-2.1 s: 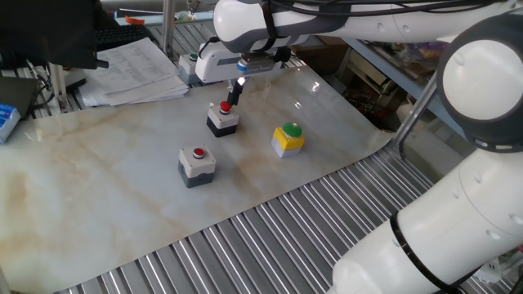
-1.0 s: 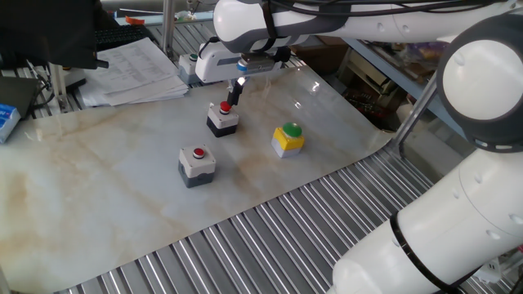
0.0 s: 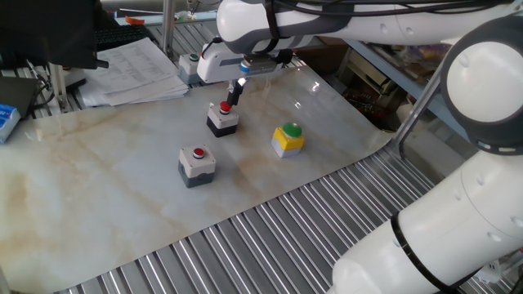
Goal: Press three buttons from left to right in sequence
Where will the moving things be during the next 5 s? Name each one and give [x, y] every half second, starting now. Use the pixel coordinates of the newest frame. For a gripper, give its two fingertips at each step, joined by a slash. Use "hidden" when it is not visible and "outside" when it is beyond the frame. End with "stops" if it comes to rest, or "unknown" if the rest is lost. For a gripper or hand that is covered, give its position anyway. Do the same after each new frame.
gripper: [232, 104]/[232, 104] [232, 103]/[232, 103] [232, 104]/[232, 104] [234, 105]/[234, 105] [237, 106]/[237, 106] [243, 109]/[243, 109] stops

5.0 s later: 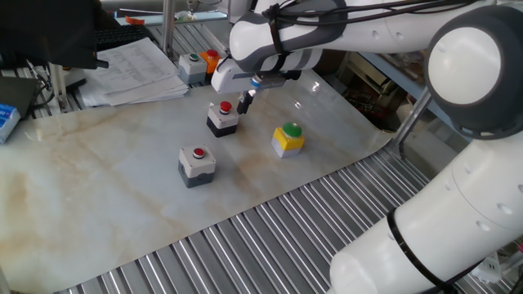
gripper: [241, 112]/[241, 112] [241, 112]/[241, 112] [242, 112]/[242, 112] [242, 112]/[242, 112] [242, 113]/[242, 113] [243, 116]/[243, 116] [251, 121]/[251, 121] [261, 117]/[261, 117] [269, 115]/[269, 115] [277, 113]/[277, 113] [288, 114]/[288, 114]

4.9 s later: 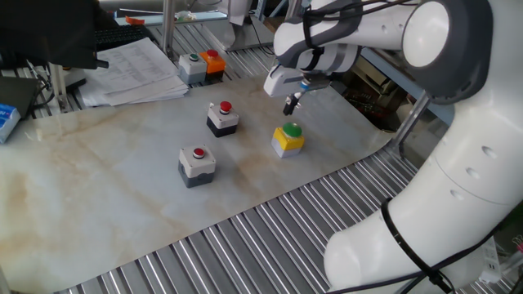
gripper: [288, 114]/[288, 114] [293, 115]/[293, 115] [296, 114]/[296, 114] [298, 115]/[298, 115] [297, 118]/[297, 118] [295, 117]/[295, 117] [294, 119]/[294, 119] stops

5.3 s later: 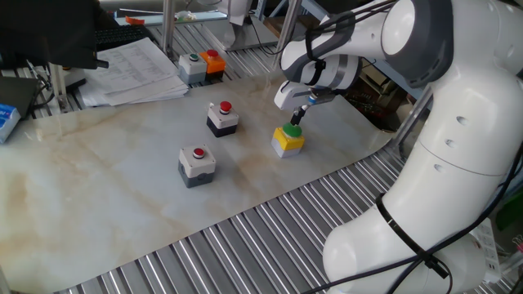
gripper: [294, 124]/[294, 124] [293, 126]/[293, 126] [293, 127]/[293, 127] [292, 128]/[292, 128] [291, 127]/[291, 127] [293, 127]/[293, 127] [293, 120]/[293, 120] [282, 117]/[282, 117] [272, 113]/[272, 113] [264, 112]/[264, 112] [255, 115]/[255, 115]

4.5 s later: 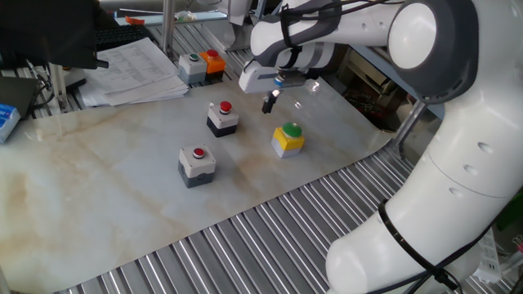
gripper: [266, 112]/[266, 112] [257, 115]/[257, 115] [250, 110]/[250, 110] [247, 106]/[247, 106] [242, 105]/[242, 105] [240, 104]/[240, 104] [237, 103]/[237, 103] stops

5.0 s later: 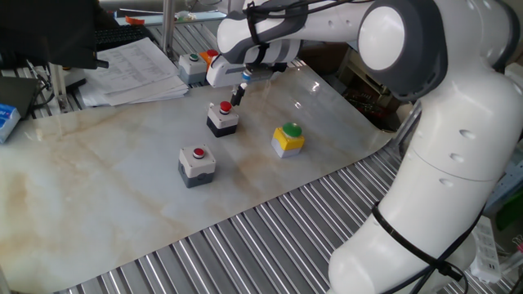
gripper: [234, 104]/[234, 104] [235, 105]/[235, 105] [236, 105]/[236, 105] [233, 105]/[233, 105] [232, 98]/[232, 98] [229, 99]/[229, 99] [227, 94]/[227, 94] [227, 95]/[227, 95] [226, 94]/[226, 94] [226, 97]/[226, 97] [226, 99]/[226, 99]

